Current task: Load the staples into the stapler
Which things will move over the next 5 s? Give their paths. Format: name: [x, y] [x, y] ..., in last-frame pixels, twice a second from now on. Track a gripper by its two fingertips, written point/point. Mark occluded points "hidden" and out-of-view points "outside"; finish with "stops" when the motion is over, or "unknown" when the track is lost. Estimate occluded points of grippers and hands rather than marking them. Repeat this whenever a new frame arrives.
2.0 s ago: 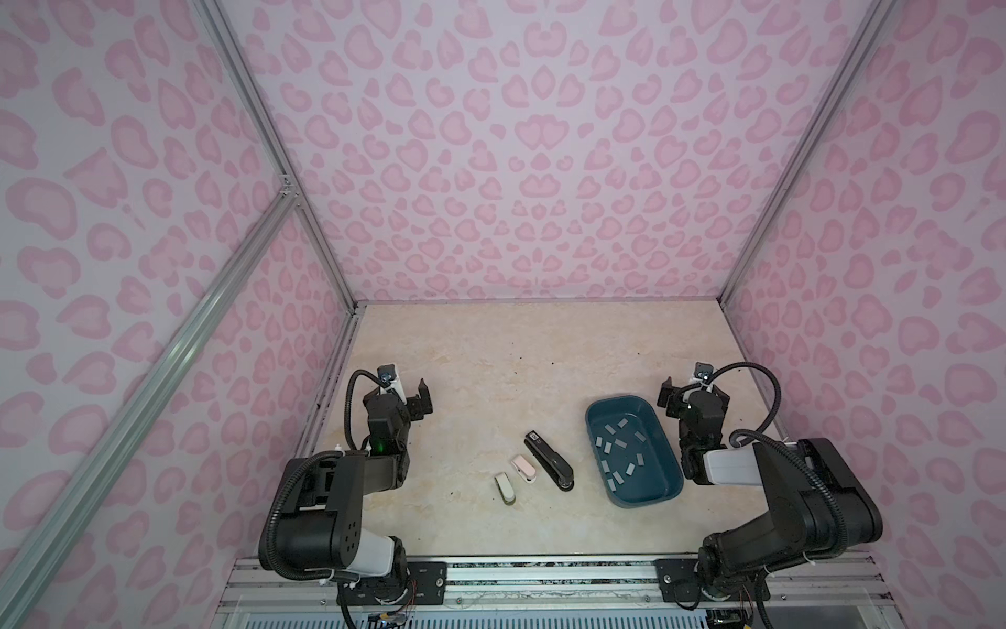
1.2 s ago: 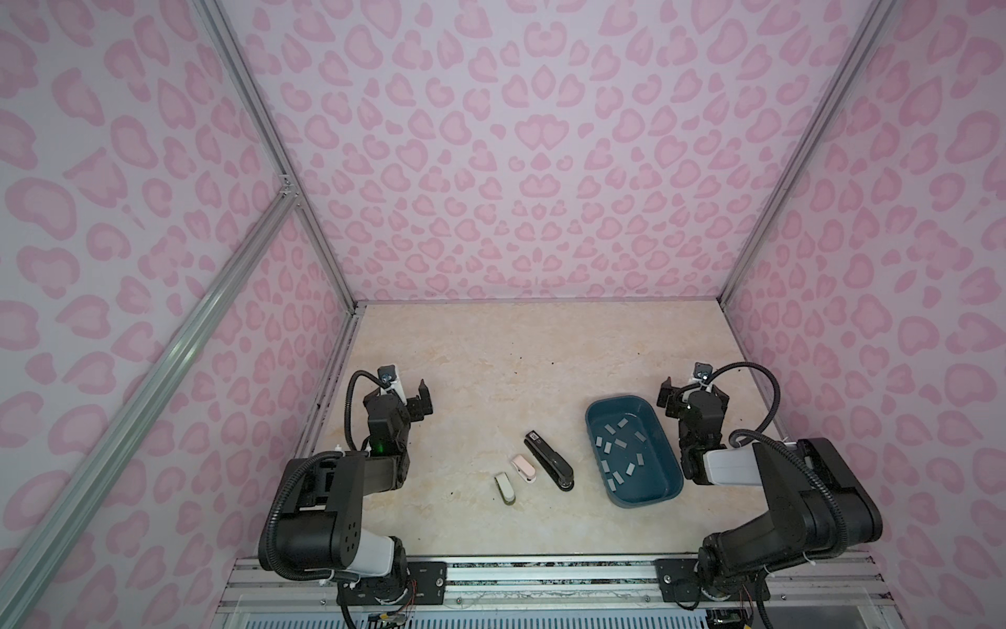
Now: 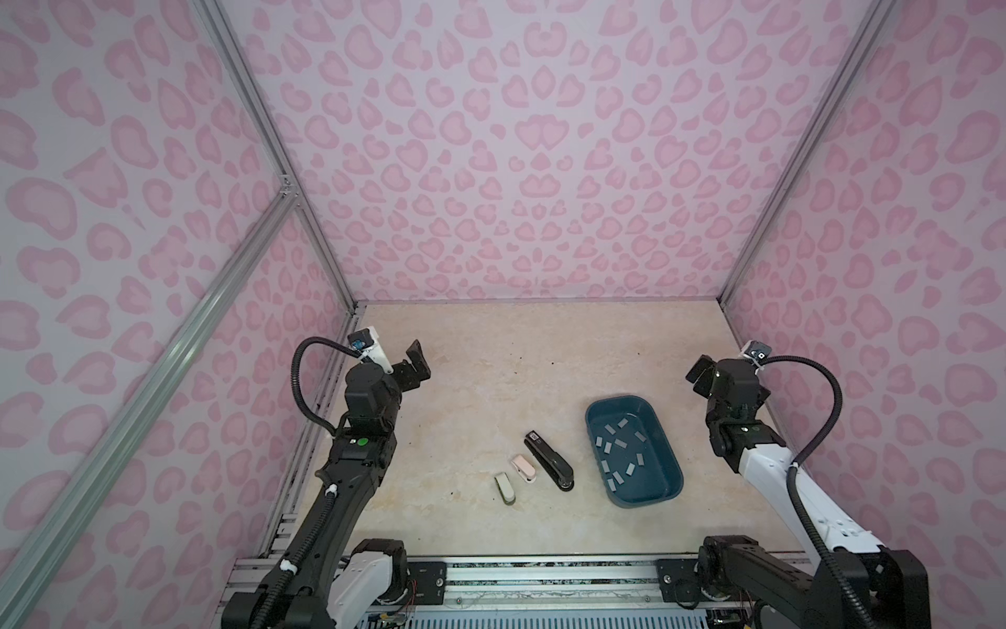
black stapler: [549, 461] [549, 461] [549, 461] [549, 461] [549, 461] [549, 461] [549, 461] [549, 461] [549, 460] [550, 457] [549, 438]
robot's left gripper: [376, 355]/[417, 343] [401, 355]/[438, 347] [380, 375]/[418, 366] [429, 365]/[461, 372] [502, 361]/[521, 389] [554, 431]/[549, 460] [560, 446]/[554, 466] [571, 452]/[562, 473] [569, 460]/[562, 476] [569, 458]/[565, 467] [565, 431]/[562, 442]
robot's right gripper: [705, 358]/[746, 380] [644, 369]/[683, 380] [646, 380]/[687, 387] [642, 388]/[682, 394] stops

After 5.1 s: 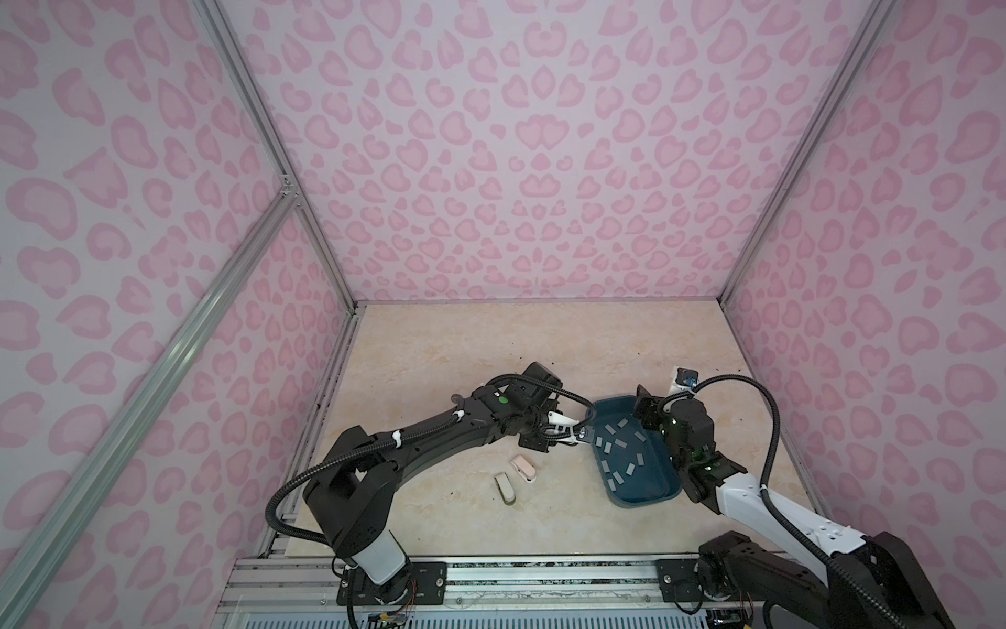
black stapler: [549, 434] [539, 427] [536, 426] [538, 427] [542, 428] [547, 429] [549, 429] [550, 428] [553, 428] [539, 413] [521, 406]
robot's left gripper: [563, 426]/[560, 438] [548, 420]/[549, 433] [543, 419]/[545, 432] [543, 418]/[545, 431] [545, 420]/[547, 433] [550, 419]/[552, 436] [554, 422]/[556, 444] [559, 424]/[561, 441] [558, 423]/[559, 437] [548, 414]/[550, 429] [529, 384]/[532, 400]
robot's right gripper: [639, 387]/[676, 392] [607, 385]/[637, 381] [571, 407]/[588, 403] [560, 420]/[574, 416] [558, 419]/[562, 418] [556, 422]/[557, 422] [565, 423]/[566, 423] [566, 426]/[567, 425] [571, 422]/[572, 421] [581, 404]/[591, 400] [587, 400]/[604, 387]

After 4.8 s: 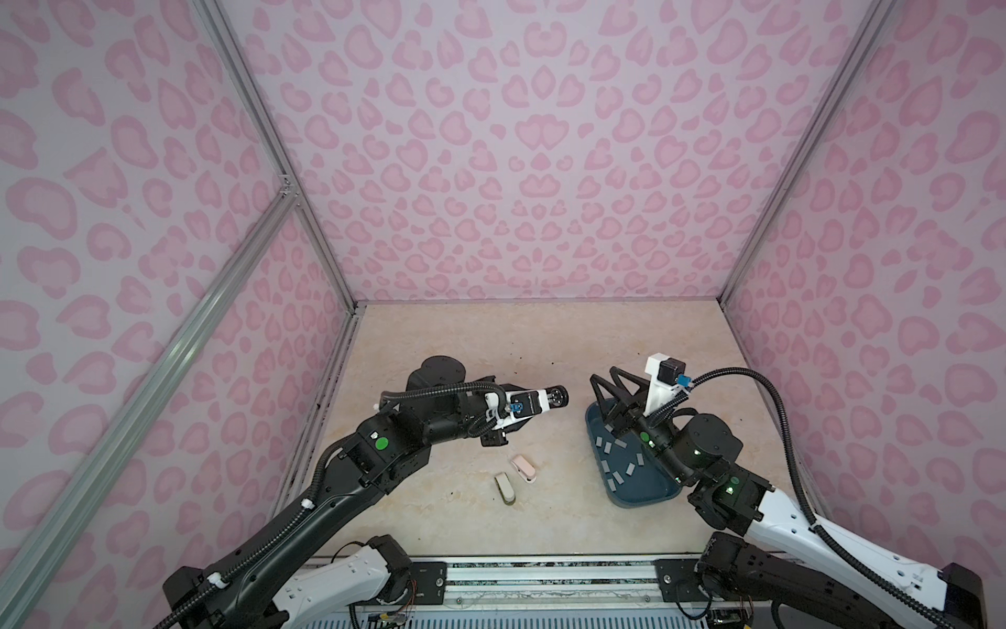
black stapler: [528, 403] [509, 412] [530, 441] [540, 457] [539, 455] [536, 454] [532, 454] [527, 455] [528, 464] [525, 463] [522, 453]
robot's left gripper: [538, 392]/[541, 408] [515, 408]/[514, 423] [542, 439]/[539, 455] [559, 446]/[555, 462] [556, 450]/[552, 466] [549, 446]/[545, 463] [541, 438]/[539, 455] [536, 434]/[534, 452] [519, 440]/[520, 458] [502, 442]/[505, 460] [458, 398]/[487, 434]
robot's right gripper: [592, 377]/[609, 370] [579, 440]/[592, 417] [569, 465]/[577, 436] [562, 475]/[566, 450] [555, 463]/[557, 451] [546, 461]/[548, 451] [541, 459]/[544, 446] [537, 458]/[538, 451] [548, 474]/[549, 466] [555, 479]/[556, 471] [561, 466]/[562, 459]

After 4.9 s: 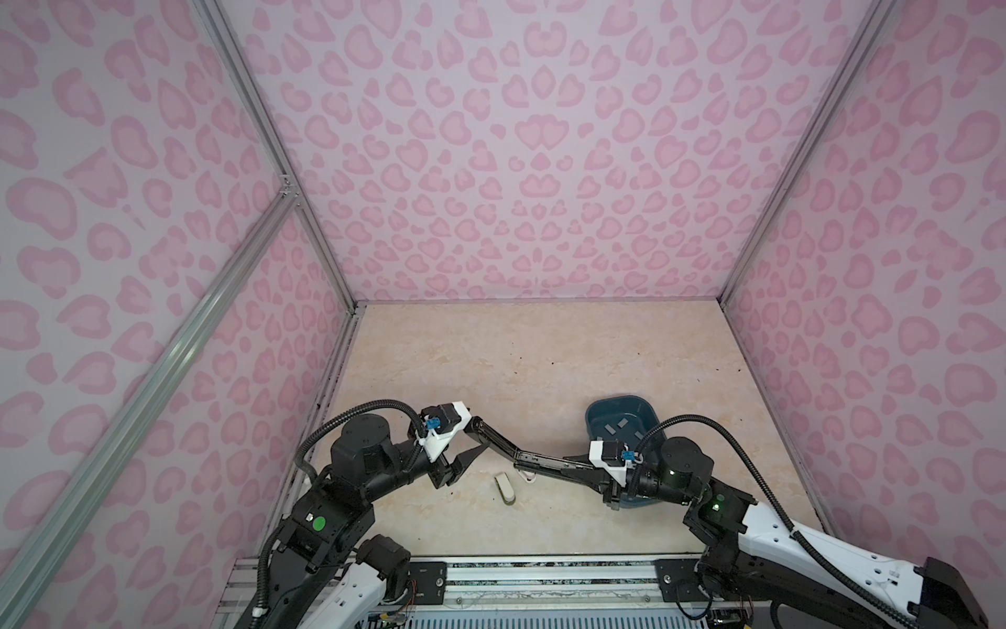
black stapler: [522, 458] [520, 436] [519, 423] [521, 423] [526, 413] [537, 400] [538, 405] [539, 414] [544, 422] [548, 427] [550, 429]
robot's left gripper: [468, 409]/[488, 441] [422, 375]/[468, 395] [444, 371]/[481, 370] [461, 376]/[502, 371] [438, 380]/[481, 371] [425, 417]/[467, 411] [434, 433]/[475, 432] stops
robot's right gripper: [561, 469]/[562, 462] [559, 453]/[561, 447] [549, 445]/[552, 439] [554, 444]/[556, 439] [558, 433]/[561, 427] [555, 413]/[559, 411] [549, 411]/[554, 409] [553, 422]/[558, 421] [551, 437]/[556, 436] [553, 444]/[566, 442] [557, 432]/[574, 429]

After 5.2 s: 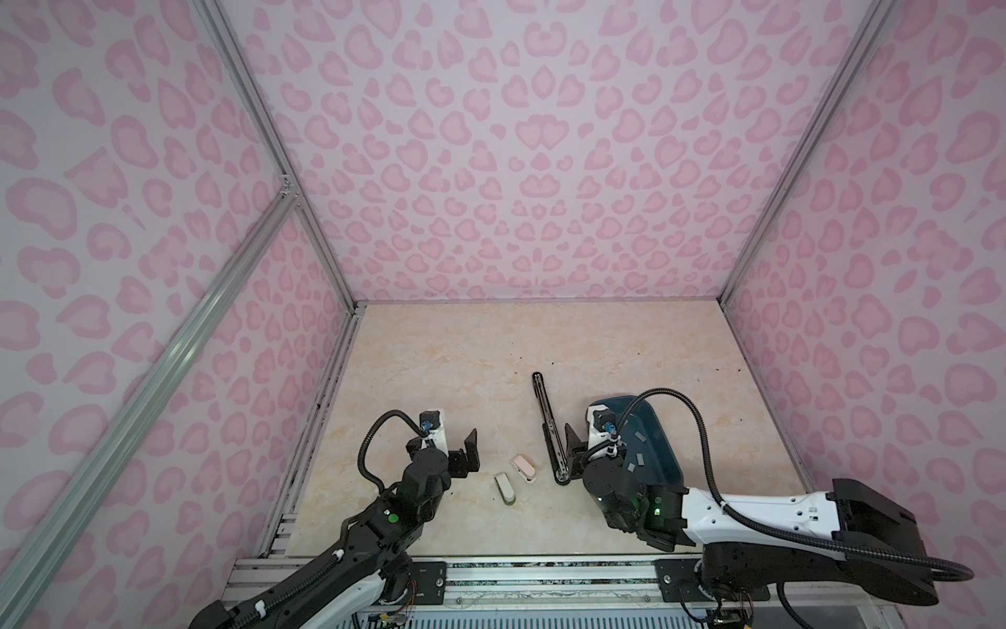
robot's left gripper: [435, 430]/[475, 430] [417, 420]/[458, 408] [399, 396]/[445, 389] [411, 356]/[451, 378] [472, 409]/[475, 445] [499, 424]/[491, 451] [514, 431]/[504, 453] [518, 438]/[507, 456] [527, 444]/[515, 462] [532, 461]/[520, 478] [532, 468]/[525, 478]
robot's right gripper: [567, 425]/[591, 421] [567, 418]/[594, 409] [579, 417]/[607, 406] [585, 427]/[615, 413] [583, 425]/[612, 411] [585, 427]/[617, 412] stops

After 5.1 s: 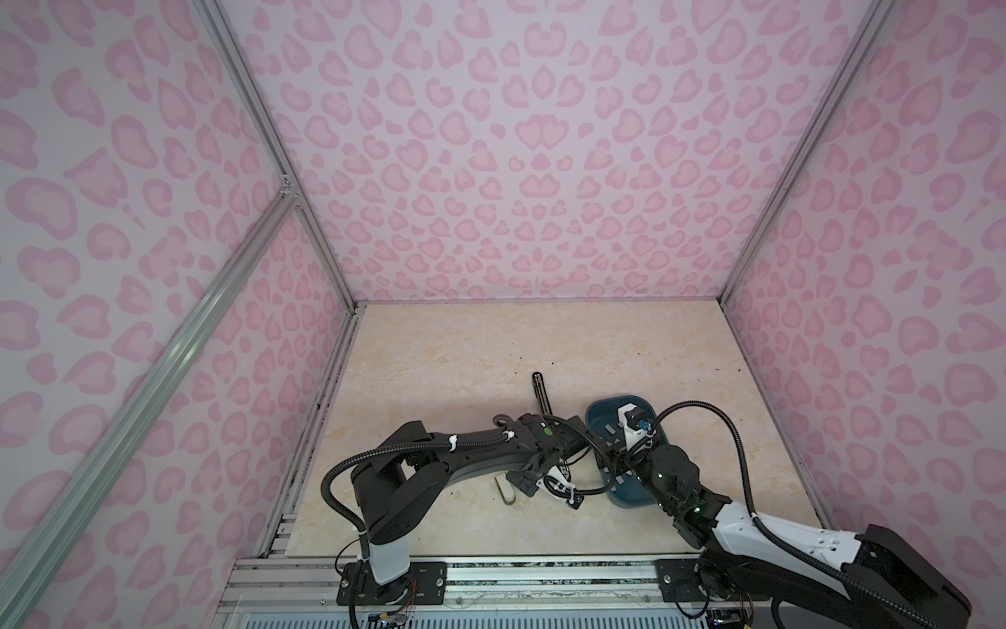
small pink stapler: hidden hidden hidden [509, 445] [509, 453] [517, 459] [518, 461] stops
robot's left gripper: [532, 468]/[525, 478] [530, 471]/[526, 476] [523, 447]/[520, 456] [502, 428]/[504, 438] [504, 447]/[507, 457] [514, 454]/[517, 465] [515, 458]/[517, 469] [514, 458]/[516, 470] [516, 463]/[518, 474] stops
robot's right gripper: [589, 431]/[624, 414] [590, 431]/[625, 414] [583, 430]/[617, 412] [561, 433]/[587, 414] [535, 454]/[559, 424] [521, 471]/[541, 438] [518, 464]/[539, 436] [521, 452]/[542, 431] [524, 449]/[545, 430] [520, 454]/[541, 433] [545, 443]/[569, 420]

